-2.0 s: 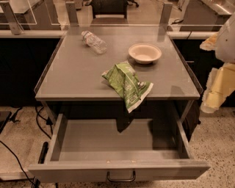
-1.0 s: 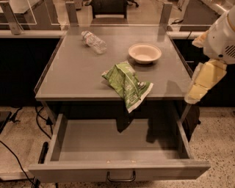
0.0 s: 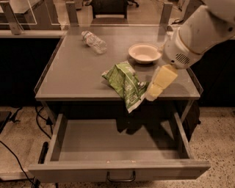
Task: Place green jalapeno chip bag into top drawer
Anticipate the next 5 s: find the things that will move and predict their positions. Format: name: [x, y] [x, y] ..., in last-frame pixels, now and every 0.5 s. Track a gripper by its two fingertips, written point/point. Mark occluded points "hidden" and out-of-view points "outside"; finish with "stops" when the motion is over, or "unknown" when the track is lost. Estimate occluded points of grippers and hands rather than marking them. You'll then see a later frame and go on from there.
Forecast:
green jalapeno chip bag: [127, 85] [127, 85] [127, 85] [127, 85] [127, 85] [127, 85] [127, 85] [128, 83] [129, 81] [130, 81] [131, 80]
robot gripper with yellow fingers: [150, 98]/[159, 50] [138, 102]/[147, 55] [126, 106]/[134, 60] [127, 105]/[135, 60] [128, 103]/[136, 60] [127, 103]/[135, 61] [124, 104]/[132, 63] [124, 99]/[131, 70] [126, 93]/[130, 79] [128, 88]/[130, 82] [129, 87]/[131, 82]

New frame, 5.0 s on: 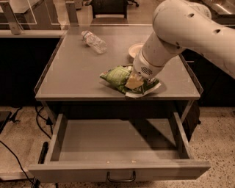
green jalapeno chip bag: [131, 80] [134, 82] [136, 88] [135, 104] [131, 105] [130, 119] [128, 133] [122, 137] [117, 138] [118, 137] [119, 135]
robot gripper with yellow fingers: [129, 87]/[131, 82] [132, 88]/[134, 82] [135, 94]/[137, 88] [136, 110]/[138, 103] [132, 110]/[134, 104] [131, 124]/[133, 118] [129, 138]/[131, 132] [124, 143]/[125, 137] [119, 145]/[121, 137] [120, 144]/[122, 136] [121, 142]/[122, 135]

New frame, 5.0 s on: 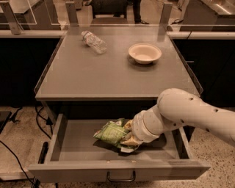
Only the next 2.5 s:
green jalapeno chip bag: [119, 135] [116, 134] [114, 132] stops
robot gripper with yellow fingers: [121, 142]/[122, 135] [119, 141]/[120, 133] [116, 139]/[118, 132] [115, 138]/[116, 130] [115, 138]/[117, 130] [119, 152]/[118, 116]

